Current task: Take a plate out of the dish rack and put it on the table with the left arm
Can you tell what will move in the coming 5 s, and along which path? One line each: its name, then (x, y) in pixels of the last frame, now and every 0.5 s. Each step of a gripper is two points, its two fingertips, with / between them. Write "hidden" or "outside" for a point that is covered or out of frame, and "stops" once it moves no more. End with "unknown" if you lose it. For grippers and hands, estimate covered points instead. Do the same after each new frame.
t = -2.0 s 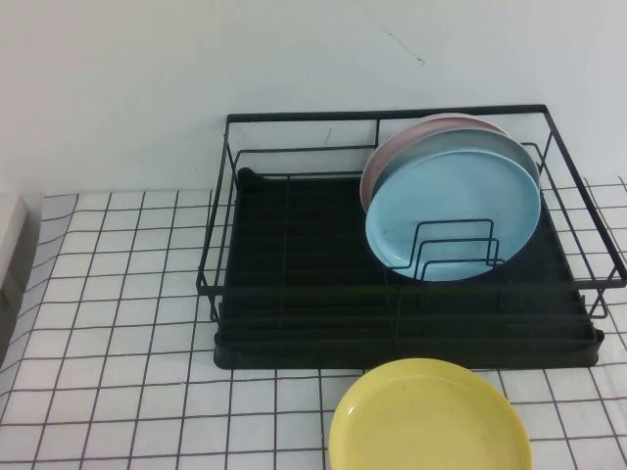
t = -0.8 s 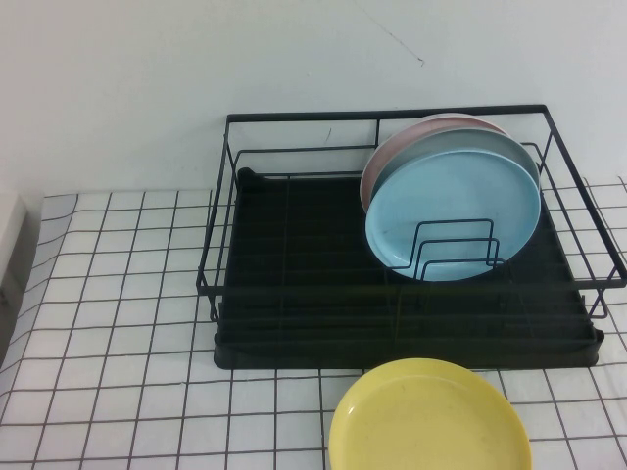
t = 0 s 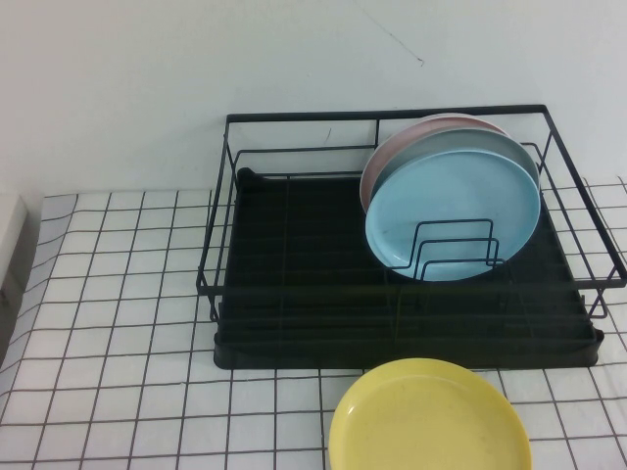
light blue plate: (453, 215) (453, 215) (453, 215) (453, 215) (453, 215) (453, 215) (453, 215) (453, 215) (452, 215) (450, 213) (442, 204)
robot's left gripper: outside outside (7, 431)/(7, 431) outside outside outside (61, 259)/(61, 259) (333, 199)/(334, 200) (403, 157)/(417, 189) (408, 152)/(419, 174) (413, 153)/(414, 156)

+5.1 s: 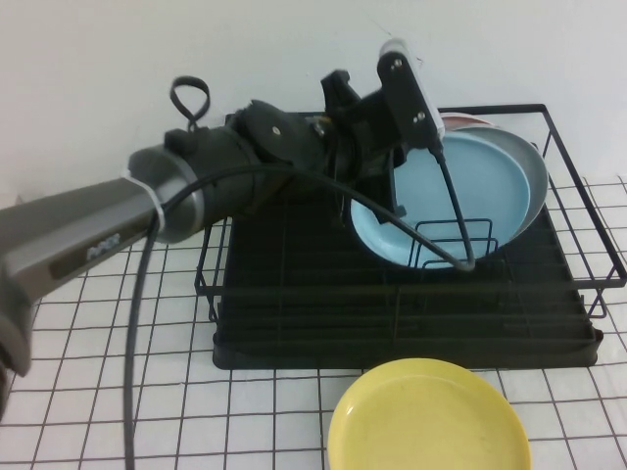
light blue plate: (440, 202) (475, 235) (498, 281) (468, 376) (445, 423) (429, 437) stops
robot's left gripper: (415, 142)/(416, 144) (438, 50)/(439, 51) (433, 193)/(434, 194) (398, 364)/(398, 364) (382, 354)/(385, 357) (373, 324)/(388, 335) (349, 163)/(349, 164) (330, 111)/(331, 112) (254, 117)/(254, 117) outside (33, 404)/(33, 404)

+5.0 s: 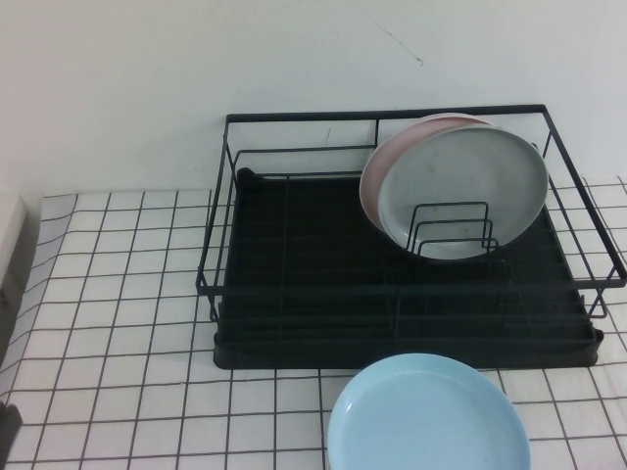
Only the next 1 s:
robot's left gripper: (33, 404)/(33, 404) (36, 434)/(36, 435) outside

